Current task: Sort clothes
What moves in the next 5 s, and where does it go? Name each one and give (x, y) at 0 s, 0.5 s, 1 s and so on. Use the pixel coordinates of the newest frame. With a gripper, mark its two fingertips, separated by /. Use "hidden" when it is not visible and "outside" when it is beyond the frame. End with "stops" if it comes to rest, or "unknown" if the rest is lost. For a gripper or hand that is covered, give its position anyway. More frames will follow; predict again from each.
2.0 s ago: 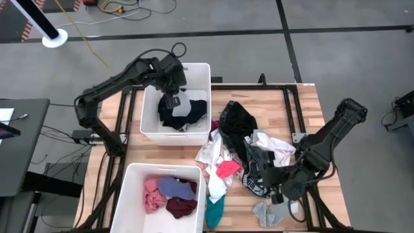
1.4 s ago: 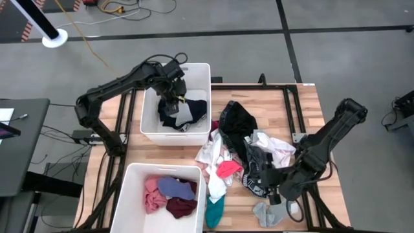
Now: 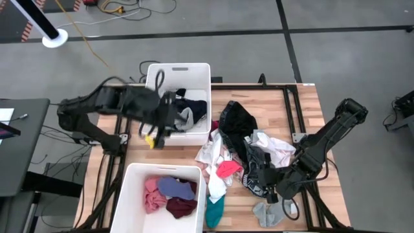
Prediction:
bright pink sock: (228, 169) (228, 169) (228, 169) (228, 169) (228, 169) (227, 169) (228, 169) (226, 170) (223, 173) (221, 172) (220, 163)
robot's left gripper: (189, 124)/(187, 132) (187, 162)/(183, 170) (184, 182)/(180, 189) (181, 185)/(177, 193) (181, 185)/(177, 193) (181, 185)/(177, 193) (183, 182)/(179, 190) (188, 177)/(184, 185) (197, 168)/(193, 177) (208, 154)/(202, 172) (222, 151)/(219, 168)
robot's right gripper: (250, 183)/(249, 175) (245, 179)/(244, 171) (239, 172)/(239, 165) (239, 167)/(239, 160) (238, 164)/(238, 164) (236, 166)/(236, 166) (235, 164)/(235, 164) (234, 165)/(234, 165) (232, 166)/(232, 166) (230, 164)/(230, 164) (227, 159)/(227, 159)

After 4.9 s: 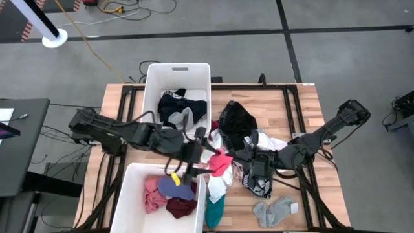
bright pink sock: (220, 162) (223, 163) (224, 162) (213, 160) (193, 166) (176, 180) (172, 188) (173, 193) (176, 192) (178, 193) (177, 215)
robot's left gripper: (220, 154)/(216, 171) (225, 150)/(222, 166) (224, 160)/(223, 161) (214, 159)/(214, 160) (191, 165)/(191, 165) (173, 175)/(173, 176) (170, 186)/(170, 187) (172, 190)/(171, 191) (175, 186)/(173, 191) (176, 187)/(173, 194) (174, 194)/(170, 201)
robot's right gripper: (227, 157)/(227, 157) (228, 161)/(228, 161) (229, 163)/(229, 162) (229, 165)/(229, 160) (231, 168)/(231, 157) (234, 170)/(233, 159) (234, 171)/(233, 160) (236, 173)/(235, 162) (244, 167)/(244, 157) (251, 165)/(252, 155) (257, 164)/(259, 156)

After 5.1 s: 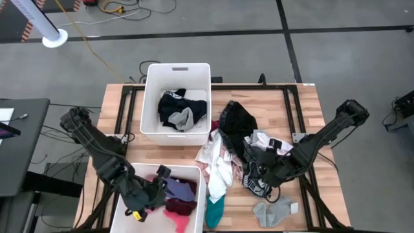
bright pink sock: (177, 220) (160, 223) stops
dark gray Puma boxer briefs: (258, 170) (258, 170) (258, 170) (257, 169) (256, 169) (254, 168) (250, 169) (245, 172) (239, 168) (232, 167) (235, 170)
robot's left gripper: (174, 195)/(170, 203) (174, 196)/(170, 204) (175, 196)/(170, 204) (177, 196)/(173, 203) (178, 195)/(174, 202) (179, 195)/(175, 203) (183, 194)/(179, 201) (188, 188)/(184, 195) (199, 174)/(197, 182) (210, 155)/(209, 165) (217, 144)/(215, 162)
robot's right gripper: (258, 164)/(260, 155) (261, 164)/(263, 156) (260, 161)/(260, 160) (255, 161)/(255, 161) (249, 161)/(249, 161) (245, 158)/(245, 158) (241, 155)/(241, 155) (239, 154)/(239, 154) (239, 151)/(239, 151) (243, 152)/(243, 152) (247, 153)/(247, 153)

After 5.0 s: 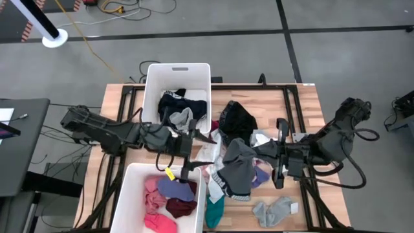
dark gray Puma boxer briefs: (235, 170) (234, 166) (226, 166) (223, 164) (219, 163) (215, 153) (211, 143) (208, 135) (208, 129) stops
robot's left gripper: (217, 144)/(215, 162) (229, 146)/(224, 166) (234, 165)/(223, 183) (229, 174)/(227, 176) (221, 167)/(221, 167) (213, 154)/(213, 154) (210, 143)/(210, 144) (212, 130)/(212, 130) (213, 125)/(213, 125) (213, 130)/(213, 130) (212, 138)/(212, 139)
robot's right gripper: (247, 153)/(247, 153) (241, 150)/(241, 150) (227, 148)/(227, 148) (226, 148)/(226, 148) (232, 154)/(232, 151) (239, 166)/(237, 156) (230, 170)/(229, 155) (219, 167)/(219, 152) (203, 158)/(205, 143) (200, 138)/(203, 128) (203, 129)/(203, 129)

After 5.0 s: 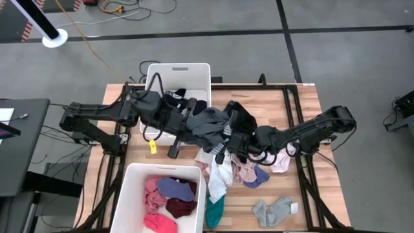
dark gray Puma boxer briefs: (208, 129) (204, 130) (204, 131) (212, 122) (208, 111) (199, 103) (187, 104) (193, 107) (194, 113) (193, 119) (193, 120)
robot's left gripper: (212, 138)/(212, 139) (205, 140)/(202, 150) (187, 132)/(185, 145) (171, 132)/(170, 145) (165, 143)/(164, 156) (160, 159)/(157, 172) (157, 165)/(153, 179) (157, 166)/(154, 179) (159, 168)/(156, 181) stops
robot's right gripper: (203, 129)/(203, 129) (210, 122)/(210, 122) (216, 114)/(216, 114) (216, 102)/(216, 102) (215, 87)/(215, 87) (198, 78)/(198, 78) (184, 75)/(184, 75) (186, 86)/(186, 86) (183, 102)/(183, 102) (184, 111)/(184, 111) (189, 119)/(189, 118)

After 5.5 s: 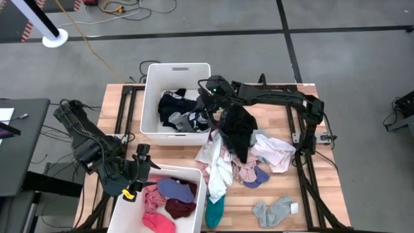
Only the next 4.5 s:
robot's left gripper: (161, 169)/(157, 183) (161, 169)/(157, 183) (161, 169)/(157, 183) (161, 170)/(157, 183) (166, 174)/(162, 188) (170, 179)/(165, 193) (177, 192)/(170, 205) (179, 201)/(172, 214) stops
robot's right gripper: (193, 120)/(191, 115) (195, 114)/(193, 104) (201, 117)/(199, 108) (210, 120)/(207, 112) (230, 133)/(227, 125) (243, 149)/(240, 141) (252, 160)/(250, 152) (265, 163)/(266, 155) (265, 162)/(267, 154) (262, 152)/(267, 145)

